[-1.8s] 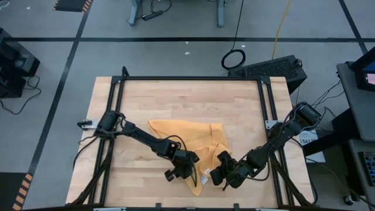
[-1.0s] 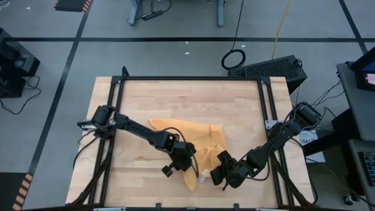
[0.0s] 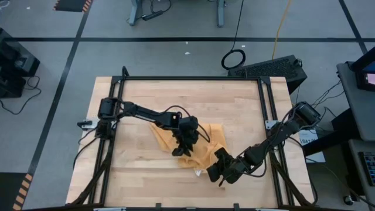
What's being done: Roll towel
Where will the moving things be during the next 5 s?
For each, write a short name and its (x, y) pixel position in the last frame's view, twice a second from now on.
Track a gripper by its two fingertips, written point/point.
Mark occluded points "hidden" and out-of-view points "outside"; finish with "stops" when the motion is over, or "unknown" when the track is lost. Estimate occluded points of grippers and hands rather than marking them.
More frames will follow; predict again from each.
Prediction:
robot's left gripper: (192, 152)/(190, 156) (197, 150)/(194, 157) (197, 171)/(192, 178) (189, 174)/(184, 181) (186, 175)/(182, 179) (181, 174)/(181, 174) (193, 172)/(193, 172) (200, 172)/(200, 172) (203, 166)/(203, 166) stops

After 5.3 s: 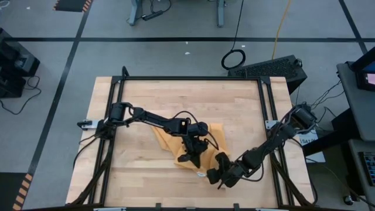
robot's left gripper: (199, 168)/(199, 168) (196, 172)/(196, 172) (196, 176)/(196, 176) (201, 175)/(201, 175) (203, 175)/(203, 175) (202, 178)/(202, 178) (204, 177)/(203, 177) (203, 173)/(203, 174) (195, 153)/(194, 156) (185, 151)/(184, 155) (175, 110)/(175, 114)
robot's right gripper: (208, 177)/(213, 175) (207, 180)/(212, 180) (204, 184)/(208, 183) (203, 183)/(207, 181) (202, 181)/(207, 179) (202, 181)/(206, 180) (203, 181)/(205, 180) (204, 180)/(204, 180) (203, 181)/(204, 181) (198, 183)/(198, 183) (194, 156)/(194, 156)

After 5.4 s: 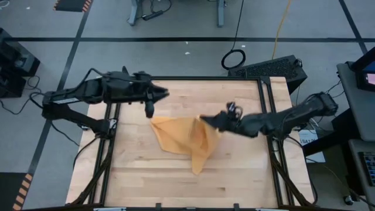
orange towel: (190, 138) (194, 128) (200, 123) (212, 114) (218, 111) (217, 111) (219, 111) (220, 111) (219, 108) (214, 100) (209, 103)
robot's left gripper: (169, 88)/(170, 92) (186, 92)/(187, 95) (211, 90)/(213, 94) (201, 75)/(204, 80) (197, 52)/(199, 57) (210, 68)/(212, 75) (206, 79)/(209, 84) (215, 88)/(217, 93) (220, 80)/(220, 80) (194, 48)/(195, 48) (183, 63)/(185, 68)
robot's right gripper: (200, 117)/(200, 117) (216, 92)/(216, 92) (220, 92)/(220, 92) (236, 68)/(236, 68) (230, 66)/(230, 66) (228, 66)/(228, 66) (231, 67)/(231, 67) (240, 66)/(240, 66) (241, 63)/(241, 63) (233, 62)/(233, 62) (213, 71)/(213, 71)

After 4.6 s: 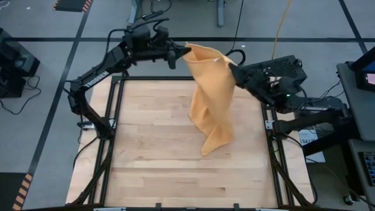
orange towel: (213, 98) (209, 104) (210, 106) (210, 109) (210, 111) (209, 114) (208, 118) (206, 119) (203, 121) stops
robot's left gripper: (191, 49)/(191, 49) (183, 64)/(183, 71) (184, 75)/(184, 83) (198, 62)/(198, 75) (206, 64)/(205, 77) (205, 74)/(205, 75) (193, 91)/(193, 91) (186, 106)/(186, 106) (192, 129)/(192, 129) (191, 137)/(191, 137) (192, 140)/(192, 141)
robot's right gripper: (228, 64)/(228, 64) (212, 72)/(212, 72) (212, 72)/(212, 72) (212, 72)/(212, 72) (210, 74)/(210, 74) (209, 76)/(209, 76) (206, 93)/(206, 94) (215, 117)/(217, 115) (215, 125)/(216, 121) (212, 136)/(212, 131) (205, 134)/(205, 129)

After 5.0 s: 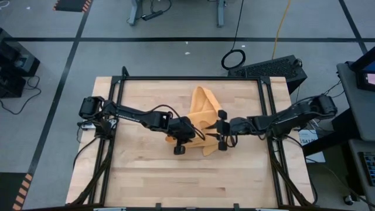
robot's right gripper: (205, 134)/(205, 129) (204, 137)/(204, 132) (199, 140)/(198, 136) (200, 138)/(200, 137) (200, 140)/(200, 140) (200, 141)/(200, 140) (200, 141)/(200, 140) (203, 139)/(203, 137) (208, 140)/(207, 133) (205, 139)/(205, 134) (205, 137)/(205, 137)

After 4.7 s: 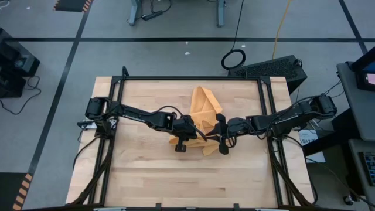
robot's left gripper: (192, 137)/(192, 137) (192, 137)/(192, 137) (192, 137)/(192, 137) (193, 137)/(193, 137) (193, 137)/(193, 137) (193, 137)/(193, 137) (193, 137)/(193, 137) (193, 137)/(193, 137) (193, 137)/(193, 137) (193, 137)/(193, 137) (174, 135)/(174, 142)

